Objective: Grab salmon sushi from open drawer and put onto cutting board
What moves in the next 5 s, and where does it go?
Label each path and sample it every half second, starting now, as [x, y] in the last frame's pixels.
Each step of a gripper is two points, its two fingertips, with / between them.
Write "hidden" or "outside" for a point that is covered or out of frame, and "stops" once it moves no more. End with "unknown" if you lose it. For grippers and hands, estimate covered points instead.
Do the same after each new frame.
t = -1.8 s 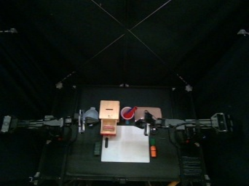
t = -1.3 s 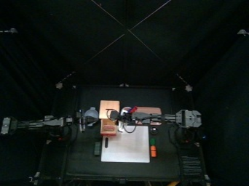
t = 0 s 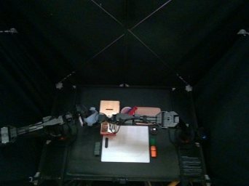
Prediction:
salmon sushi: [109, 128] [109, 128] [109, 128] [109, 128] [109, 127] [115, 125] [121, 123] hidden [131, 145] stops
left gripper: [97, 116]/[95, 111] [96, 113]/[94, 109] [93, 110]/[91, 108] [93, 109]/[91, 108] [93, 109]/[91, 108] [92, 109]/[91, 107] [92, 109]/[90, 107] [91, 109]/[90, 107] [91, 108]/[90, 106] [93, 106]/[91, 104] [98, 105]/[96, 102]
right gripper: [108, 129]/[109, 124] [108, 130]/[109, 125] [109, 130]/[109, 126] [109, 130]/[109, 127] [109, 128]/[109, 125] [114, 126]/[115, 123] [122, 127]/[123, 125] [129, 140]/[130, 137] [130, 146]/[132, 143] [128, 143]/[128, 137] [125, 139]/[125, 133]

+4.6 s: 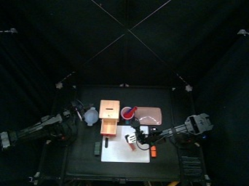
left gripper: [93, 106]/[92, 104] [99, 105]/[98, 102] [105, 103]/[103, 100] [110, 102]/[108, 98] [111, 102]/[109, 98] [112, 102]/[110, 98] [112, 102]/[110, 98] [109, 103]/[108, 99] stops
right gripper: [128, 143]/[127, 136] [125, 138]/[125, 133] [121, 134]/[123, 130] [118, 131]/[121, 127] [117, 130]/[120, 127] [116, 129]/[119, 126] [114, 142]/[116, 139] [106, 145]/[108, 142] [105, 144]/[106, 141] [106, 142]/[107, 139] [106, 140]/[108, 137]

